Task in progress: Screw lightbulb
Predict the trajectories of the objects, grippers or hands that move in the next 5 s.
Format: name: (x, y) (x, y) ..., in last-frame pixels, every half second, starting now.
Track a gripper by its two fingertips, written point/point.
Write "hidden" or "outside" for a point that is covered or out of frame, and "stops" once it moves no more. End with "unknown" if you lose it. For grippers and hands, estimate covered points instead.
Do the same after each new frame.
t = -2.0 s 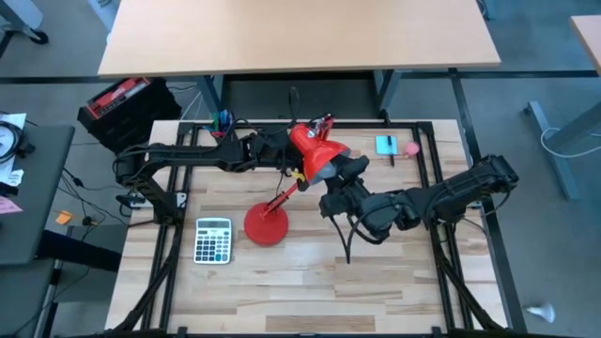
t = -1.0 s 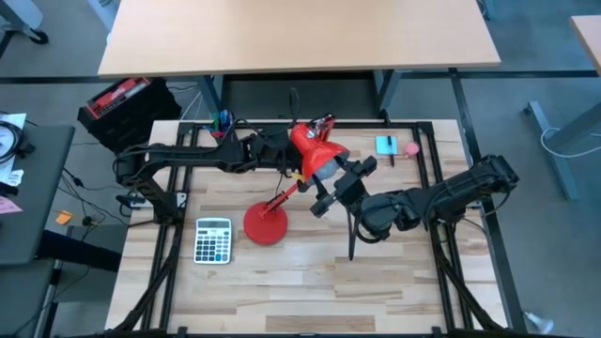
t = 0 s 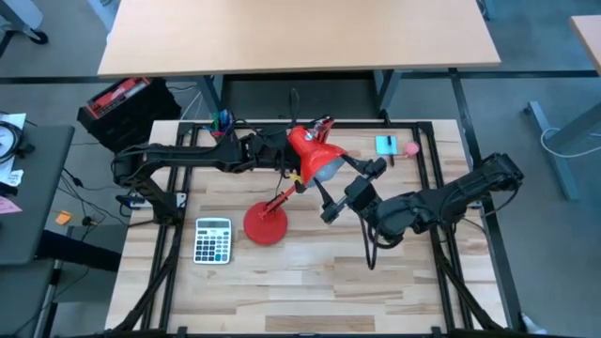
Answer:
red desk lamp: (295, 179) (305, 176) (329, 173) (342, 174) (341, 174) (341, 174) (341, 173) (340, 168) (344, 152) (349, 135) (346, 131)
white light bulb: (325, 168) (342, 155) (387, 144) hidden hidden hidden hidden hidden hidden hidden (376, 118)
robot's left gripper: (326, 155)/(328, 165) (308, 147)/(310, 165) (297, 174)/(300, 188) (299, 180)/(302, 189) (305, 160)/(309, 174) (340, 157)/(343, 173) (348, 153)/(353, 167) (340, 153)/(343, 163) (340, 156)/(341, 158) (354, 134)/(356, 136) (362, 121)/(363, 124)
robot's right gripper: (315, 177)/(340, 154) (340, 174)/(366, 149) (337, 175)/(360, 150) (358, 177)/(381, 150) (377, 195)/(395, 173) (373, 206)/(390, 184) (373, 210)/(389, 187) (372, 208)/(389, 185) (372, 208)/(388, 186) (372, 210)/(389, 187) (376, 224)/(389, 197)

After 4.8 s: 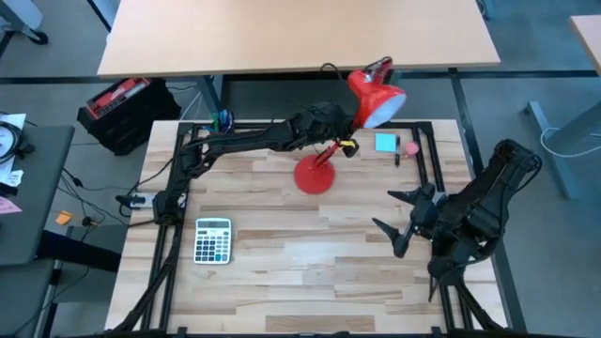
red desk lamp: (351, 125) (339, 141) (326, 156) (321, 166) (322, 172) (322, 177) (321, 177) (321, 177) (320, 178) (323, 175) (334, 169)
white light bulb: (383, 110) (366, 131) (348, 151) (341, 165) (340, 173) (340, 182) (338, 179) (340, 180) (342, 184) (344, 184) (350, 177)
robot's left gripper: (361, 119)/(362, 121) (355, 136)/(357, 139) (332, 148)/(334, 151) (340, 169)/(340, 172) (342, 177)/(342, 180) (341, 175)/(341, 178) (342, 174)/(342, 177) (341, 176)/(341, 179) (339, 174)/(340, 180) (339, 175)/(340, 183) (313, 180)/(314, 192)
robot's right gripper: (373, 219)/(388, 192) (378, 229)/(390, 201) (372, 216)/(387, 190) (376, 186)/(395, 168) (374, 185)/(385, 171) (354, 199)/(360, 182) (353, 169)/(356, 153) (333, 165)/(333, 150) (331, 161)/(331, 158) (336, 161)/(336, 158) (343, 159)/(343, 156)

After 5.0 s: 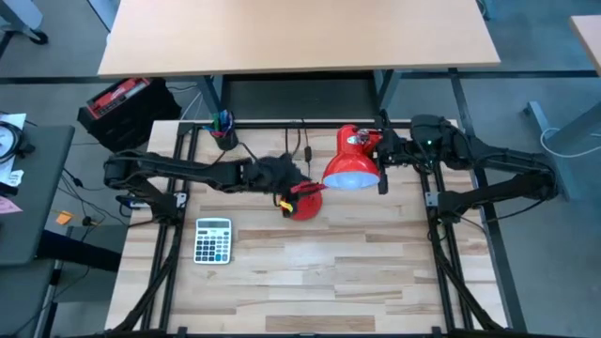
red desk lamp: (334, 169) (332, 169) (325, 168) (308, 171) (302, 173) stops
white light bulb: (350, 177) (349, 175) (336, 174) (295, 172) (283, 175) (283, 179) stops
robot's left gripper: (313, 180)/(314, 192) (291, 190)/(293, 197) (298, 198)/(299, 203) (299, 197)/(300, 202) (299, 197)/(300, 201) (297, 195)/(298, 200) (290, 190)/(292, 197) (267, 177)/(269, 185) (232, 171)/(233, 177) (217, 177)/(217, 178) (220, 179)/(220, 179)
robot's right gripper: (343, 159)/(343, 156) (344, 160)/(344, 158) (334, 164)/(335, 161) (318, 172)/(318, 170) (316, 172)/(316, 170) (324, 174)/(325, 159) (322, 167)/(322, 149) (369, 155)/(370, 135) (386, 165)/(386, 164) (385, 183)/(385, 182) (382, 186)/(382, 186)

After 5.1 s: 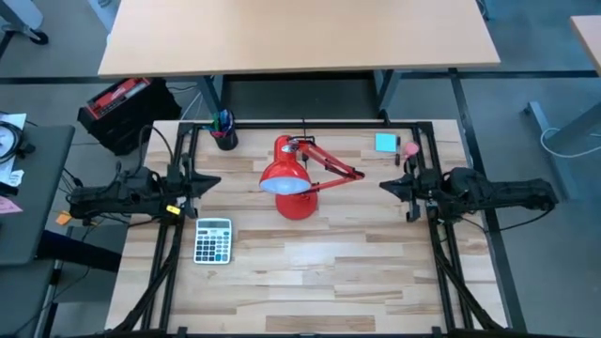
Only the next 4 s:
robot's left gripper: (221, 179)/(221, 179) (235, 186)/(235, 186) stops

